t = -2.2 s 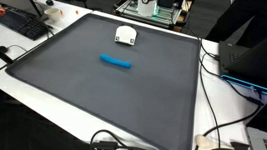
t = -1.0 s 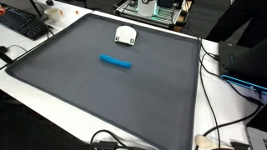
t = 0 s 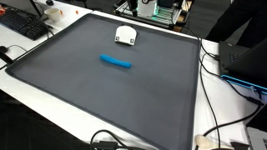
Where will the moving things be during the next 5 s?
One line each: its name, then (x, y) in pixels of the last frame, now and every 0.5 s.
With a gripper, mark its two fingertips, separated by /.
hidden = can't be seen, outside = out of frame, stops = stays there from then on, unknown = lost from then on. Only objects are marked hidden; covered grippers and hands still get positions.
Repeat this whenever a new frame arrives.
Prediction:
white dough scraper: (126, 35) (126, 35) (126, 35) (126, 35) (126, 35) (126, 35) (125, 34) (125, 30) (124, 26) (124, 27) (122, 38)
gripper: (132, 11)/(135, 17) (133, 20)/(134, 26) (131, 25)/(130, 32) (130, 27)/(128, 35) (129, 28)/(127, 36) (128, 31)/(126, 36) (126, 34)/(126, 36) (126, 35)/(126, 35) (124, 29)/(124, 29) (128, 22)/(128, 22) (126, 33)/(127, 34)

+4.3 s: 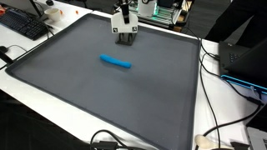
white dough scraper: (124, 23) (123, 34) (121, 46) (120, 56) (121, 60) (121, 61) stops
gripper: (127, 23)/(127, 23) (128, 28)/(129, 28) (123, 43)/(124, 43) (123, 51)/(124, 52) (123, 55)/(124, 55) (123, 56)/(124, 56) stops

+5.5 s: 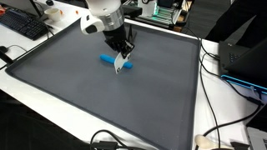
white dough scraper: (121, 62) (126, 60) (119, 56) (115, 56) (116, 57) (116, 59) (116, 60) (116, 61) (117, 61) (117, 59) (117, 57)
gripper: (123, 57)/(124, 57) (127, 55)/(128, 55) (120, 51)/(121, 51) (117, 51)/(118, 51) (117, 53)/(118, 53) (118, 54)/(118, 54) (118, 55)/(119, 56) (118, 56)/(119, 56) (119, 56)/(120, 56) (121, 56)/(122, 56) (122, 55)/(123, 55)

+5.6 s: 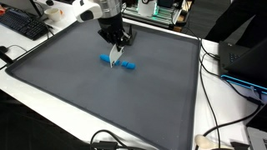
white dough scraper: (116, 55) (114, 55) (112, 56) (112, 57) (112, 58) (112, 60) (114, 60) (115, 60) (112, 58) (107, 54) (104, 54)
gripper: (118, 50)/(118, 50) (113, 49)/(114, 49) (114, 51)/(114, 52) (113, 52)/(114, 52) (114, 54)/(115, 54) (114, 55)/(115, 55) (116, 55)/(116, 55) (116, 55)/(117, 55) (115, 54)/(116, 54) (108, 50)/(108, 50) (106, 50)/(106, 50)

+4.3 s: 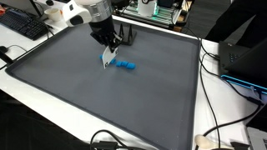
white dough scraper: (109, 55) (104, 53) (105, 55) (106, 56) (106, 57) (106, 57) (108, 57) (109, 55) (113, 43) (118, 29) (120, 27)
gripper: (111, 51)/(112, 51) (105, 49)/(106, 49) (106, 51)/(107, 51) (107, 52)/(108, 52) (108, 53)/(108, 53) (108, 53)/(109, 53) (109, 53)/(110, 54) (111, 52)/(111, 52) (110, 41)/(111, 41) (119, 26)/(120, 26) (125, 22)/(125, 22)

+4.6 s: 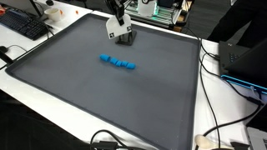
white dough scraper: (118, 27) (121, 27) (124, 27) (125, 27) (125, 29) (124, 32) (123, 34) stops
gripper: (121, 24)/(121, 24) (126, 22)/(126, 23) (128, 24)/(128, 25) (128, 26)/(128, 27) (127, 29)/(127, 29) (126, 32)/(126, 32) (125, 33)/(125, 33) (125, 34)/(125, 34) (125, 35)/(125, 35) stops

